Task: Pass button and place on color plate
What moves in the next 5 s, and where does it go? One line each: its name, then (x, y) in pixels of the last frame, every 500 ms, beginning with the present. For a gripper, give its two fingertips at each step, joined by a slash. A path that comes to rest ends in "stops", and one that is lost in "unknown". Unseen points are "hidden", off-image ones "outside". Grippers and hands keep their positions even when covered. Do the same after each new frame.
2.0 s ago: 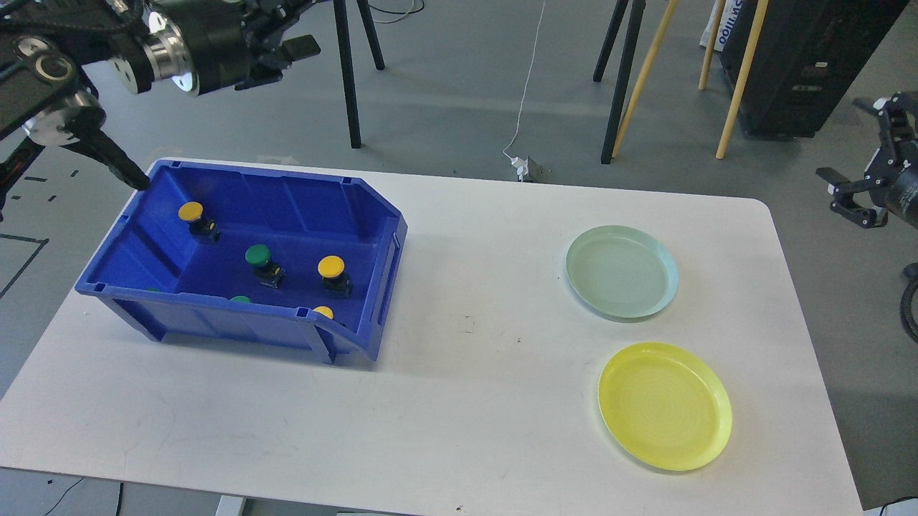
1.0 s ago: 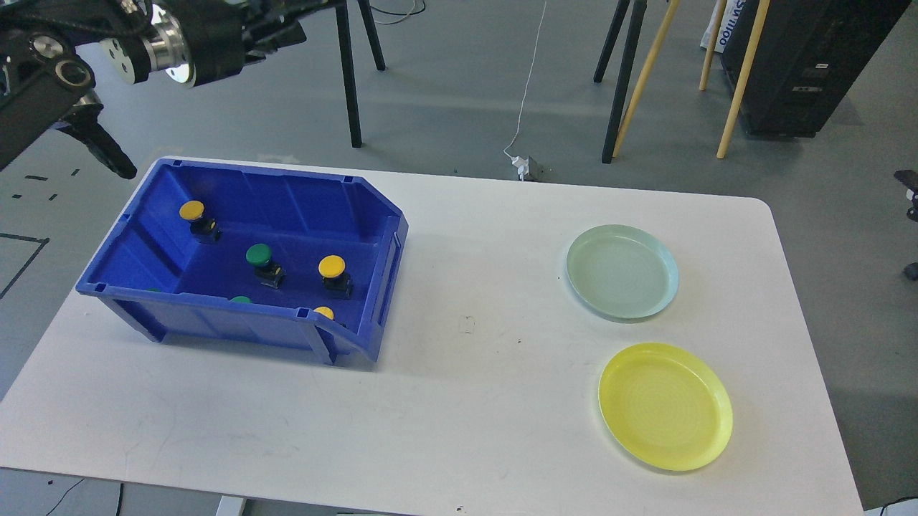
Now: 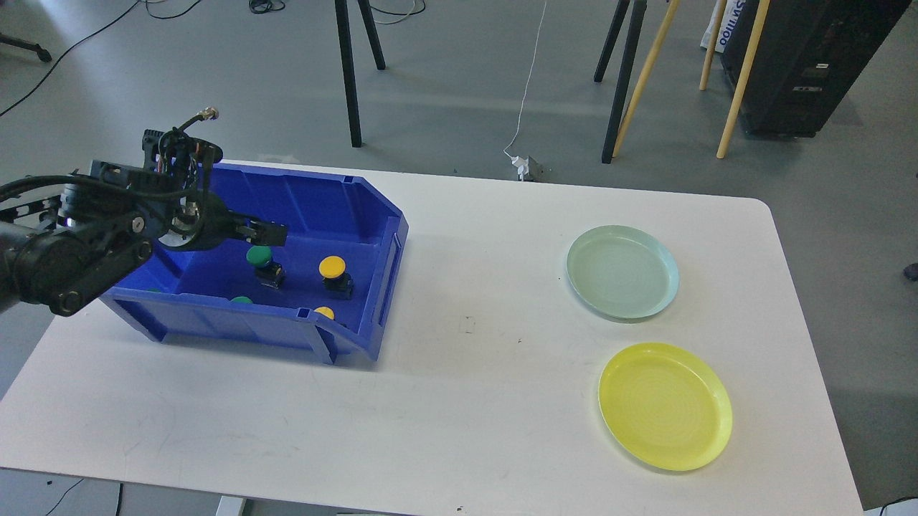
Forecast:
green push button: (265, 267) (266, 267) (267, 267) (258, 254) (259, 186) (409, 105) (539, 72) (550, 48) (559, 63) (569, 64) (568, 56)
robot's left gripper: (275, 236)/(223, 223) (283, 261)/(232, 252) (278, 270)/(247, 264) (268, 264)/(254, 262) (223, 215)/(208, 213) (385, 83)/(373, 89) (529, 88)/(515, 92) (543, 47)/(529, 48) (552, 69)/(538, 67) (564, 71)/(550, 69) (560, 63)/(546, 61)
robot's right gripper: outside outside/(917, 175) outside/(914, 175) outside/(914, 175) outside/(886, 175) (845, 88)/(806, 149) (709, 89)/(678, 153) (632, 75)/(601, 144) (622, 41)/(586, 116) (594, 32)/(559, 109) (584, 32)/(556, 93)

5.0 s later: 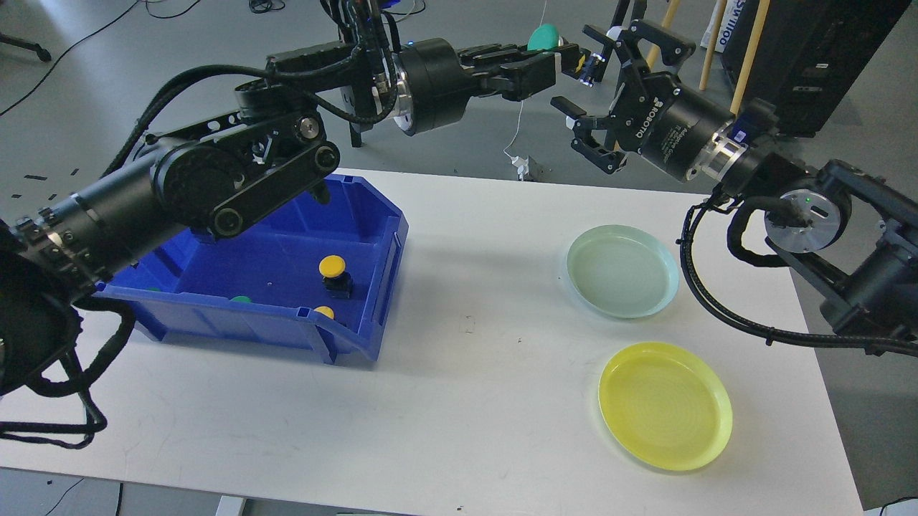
green push button: (568, 56) (569, 56) (571, 59) (618, 97) (669, 138) (698, 199) (632, 249) (617, 241) stops
robot's left gripper: (560, 62)/(546, 61) (562, 61)/(548, 59) (565, 64)/(543, 61) (568, 56)/(520, 53) (553, 65)/(505, 62) (452, 29)/(411, 37) (467, 22)/(426, 30) (443, 62)/(404, 69) (317, 166)/(271, 157) (321, 235)/(276, 215) (346, 258)/(302, 240)
robot's right gripper: (583, 31)/(556, 91) (567, 40)/(557, 63) (567, 44)/(561, 59) (568, 37)/(561, 52) (621, 27)/(614, 42) (702, 195)/(699, 208) (636, 232)/(634, 266) (657, 205)/(653, 252) (740, 129)/(730, 183) (791, 138)/(784, 192) (831, 201)/(830, 254)

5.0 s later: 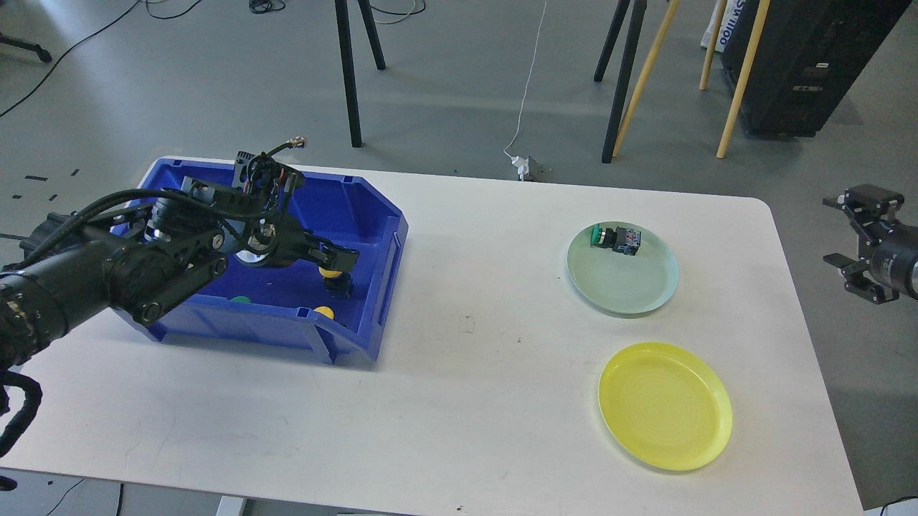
yellow push button: (336, 277) (336, 277) (336, 277) (316, 254) (314, 166) (390, 33) (504, 14) (532, 3) hidden hidden hidden
robot's left gripper: (345, 259)/(301, 241) (327, 274)/(285, 257) (336, 275)/(316, 267) (321, 264)/(312, 260) (258, 159)/(249, 158) (361, 15)/(352, 18) (503, 5)/(496, 15) outside/(525, 11) outside outside outside
robot's right gripper: (831, 202)/(830, 255) (831, 202)/(831, 255) (830, 204)/(829, 257) (827, 206)/(827, 259) (783, 190)/(781, 241) (719, 95)/(703, 151) (661, 19)/(633, 84) outside/(582, 50) outside/(554, 21) outside/(548, 5) outside

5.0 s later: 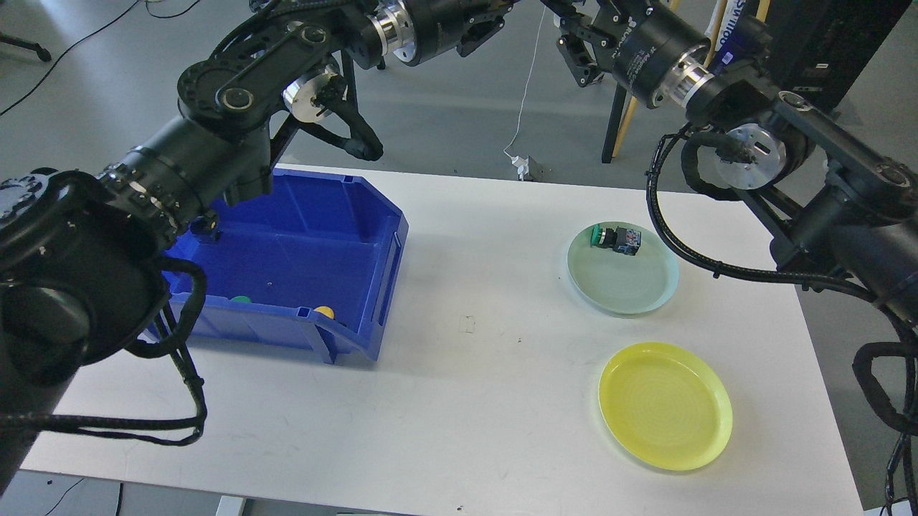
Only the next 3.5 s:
yellow push button: hidden hidden hidden hidden (691, 246) (710, 394) (695, 391) (684, 388)
robot's left gripper: outside outside/(514, 20) outside/(510, 26) outside/(464, 6) outside outside outside outside
robot's right gripper: outside outside outside outside (689, 248)/(689, 260) (715, 372)/(722, 404) (709, 353)/(720, 405) (780, 113)/(755, 177)

